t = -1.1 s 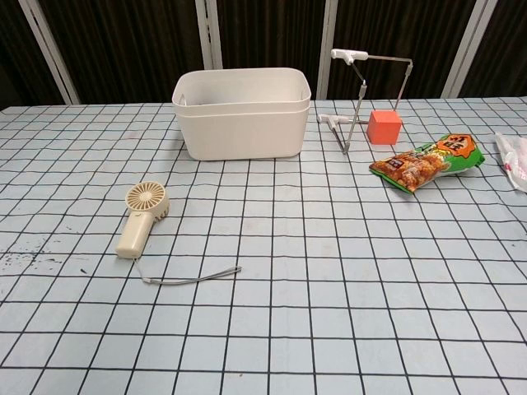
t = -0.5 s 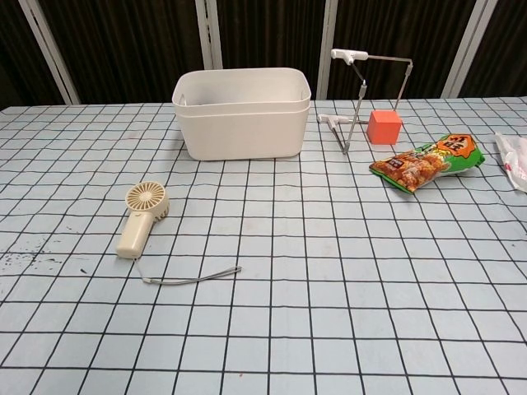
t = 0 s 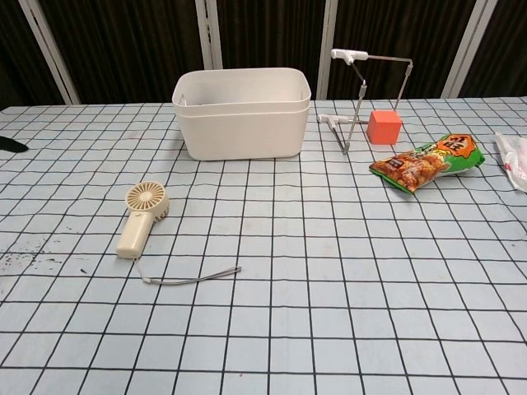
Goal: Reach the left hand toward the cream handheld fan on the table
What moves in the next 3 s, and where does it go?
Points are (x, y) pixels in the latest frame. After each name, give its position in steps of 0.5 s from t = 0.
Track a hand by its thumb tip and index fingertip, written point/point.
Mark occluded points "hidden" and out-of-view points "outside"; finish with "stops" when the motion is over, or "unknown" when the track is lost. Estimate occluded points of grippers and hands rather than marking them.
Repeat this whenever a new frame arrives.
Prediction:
left robot hand: (0, 202)/(27, 149) (78, 245)/(117, 196) (98, 259)/(138, 212) (100, 260)/(139, 213) (99, 265)/(137, 213) (101, 266)/(139, 213) (100, 241)/(137, 189)

